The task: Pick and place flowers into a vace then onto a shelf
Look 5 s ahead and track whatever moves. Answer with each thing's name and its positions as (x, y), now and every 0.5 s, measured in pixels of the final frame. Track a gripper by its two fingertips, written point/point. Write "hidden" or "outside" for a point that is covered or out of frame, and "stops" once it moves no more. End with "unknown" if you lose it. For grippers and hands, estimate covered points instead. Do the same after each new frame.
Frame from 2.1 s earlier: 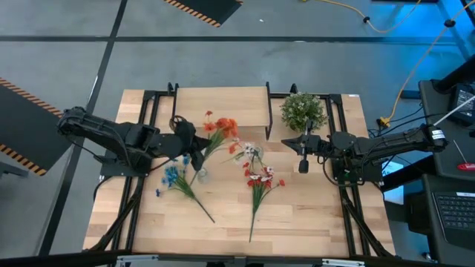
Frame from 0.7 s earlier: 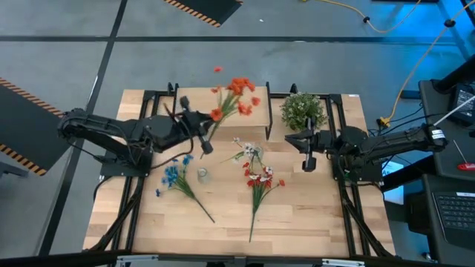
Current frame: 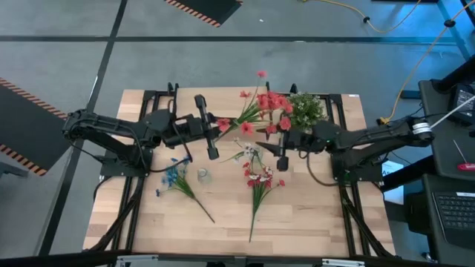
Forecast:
orange flower bouquet: (261, 111) (261, 112) (265, 116) (269, 120) (272, 125) (272, 129) (272, 133) (272, 133) (275, 126) (286, 116) (298, 114)
robot's left gripper: (236, 119)/(236, 119) (235, 124)/(235, 124) (238, 130)/(238, 130) (244, 134)/(244, 134) (246, 131)/(246, 131) (246, 134)/(246, 134) (246, 129)/(247, 131) (234, 123)/(235, 132) (223, 117)/(224, 119) (220, 114)/(220, 114) (209, 122)/(209, 122)
robot's right gripper: (256, 142)/(257, 131) (246, 140)/(248, 128) (243, 142)/(243, 130) (243, 141)/(242, 129) (244, 144)/(243, 132) (244, 139)/(243, 135) (243, 138)/(243, 137) (244, 138)/(244, 137) (249, 129)/(249, 129) (263, 120)/(263, 119) (277, 119)/(277, 119)

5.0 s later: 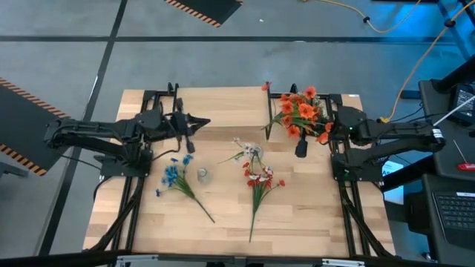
orange flower bouquet: (298, 114) (295, 119) (292, 125) (285, 130) (277, 133) (270, 136) (265, 139) (263, 142) (261, 144) stops
robot's left gripper: (210, 121)/(210, 121) (200, 129)/(200, 129) stops
robot's right gripper: (276, 120)/(276, 119) (275, 126)/(275, 126) (274, 133)/(274, 132) (269, 138)/(269, 138) (265, 140)/(265, 140) (261, 143)/(261, 143) (259, 146)/(259, 145) (258, 148)/(258, 147) (258, 151)/(259, 148) (259, 154)/(262, 145) (267, 153)/(270, 144)

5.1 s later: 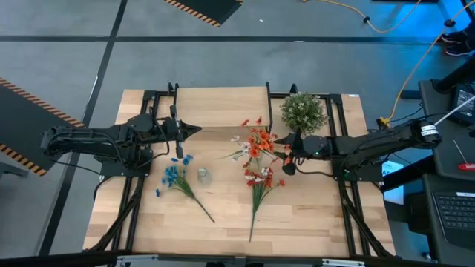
robot's left gripper: (202, 128)/(202, 128) (201, 131)/(201, 132) (196, 137)/(196, 137) (199, 141)/(199, 141) (203, 155)/(203, 155) (215, 181)/(215, 181) (193, 191)/(193, 191) (187, 201)/(187, 201) (188, 201)/(191, 201) (190, 200)/(198, 200) (188, 197)/(195, 196)
robot's right gripper: (270, 152)/(273, 143) (279, 152)/(281, 146) (279, 148)/(279, 147) (276, 148)/(276, 147) (278, 156)/(278, 156) (285, 171)/(285, 171) stops

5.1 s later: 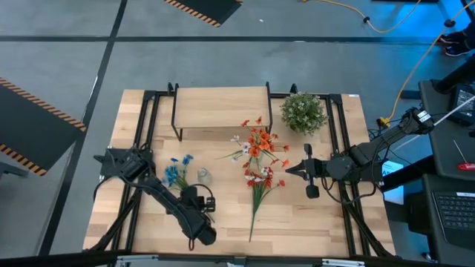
blue flower bouquet: (181, 183) (181, 183) (182, 183) (183, 183) (184, 182) (184, 182) (184, 181) (184, 179) (189, 174) (197, 166) (206, 159)
robot's left gripper: (188, 196)/(195, 196) (186, 196)/(193, 196) (183, 197)/(190, 197) (183, 201)/(187, 201) (183, 200)/(186, 200) (182, 196)/(188, 196) (182, 195)/(188, 195) (183, 194)/(186, 193) (182, 192)/(183, 192) (191, 185)/(191, 185) (195, 170)/(195, 170)

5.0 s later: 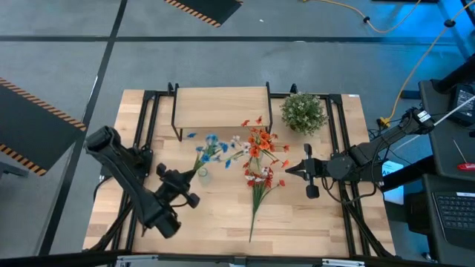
blue flower bouquet: (206, 159) (205, 139) (198, 138) (207, 155) (221, 178) (218, 178) (209, 172) (205, 166) (209, 167) (214, 167) (219, 164)
robot's left gripper: (195, 170)/(195, 170) (191, 154)/(191, 154) (188, 152)/(188, 152) (189, 159)/(189, 159) (205, 181)/(205, 181) (218, 191)/(218, 192) (209, 174)/(209, 174) (203, 167)/(203, 167) (210, 168)/(210, 168) (212, 169)/(212, 170) (214, 165)/(214, 165)

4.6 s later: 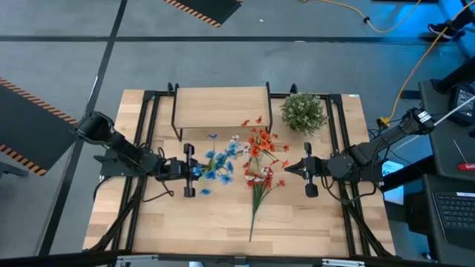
blue flower bouquet: (217, 166) (219, 164) (221, 162) (220, 161) (220, 163) (220, 165) (217, 162) (214, 163) (213, 164) (212, 164) (208, 156)
robot's left gripper: (213, 168)/(213, 168) (214, 165)/(214, 166) (214, 164)/(215, 165) (213, 160)/(213, 164) (212, 159)/(213, 163) (211, 164)/(211, 164) (209, 163)/(209, 163) (206, 164)/(206, 165) (205, 165)/(205, 166) (204, 162)/(206, 168) (198, 161)/(202, 170)

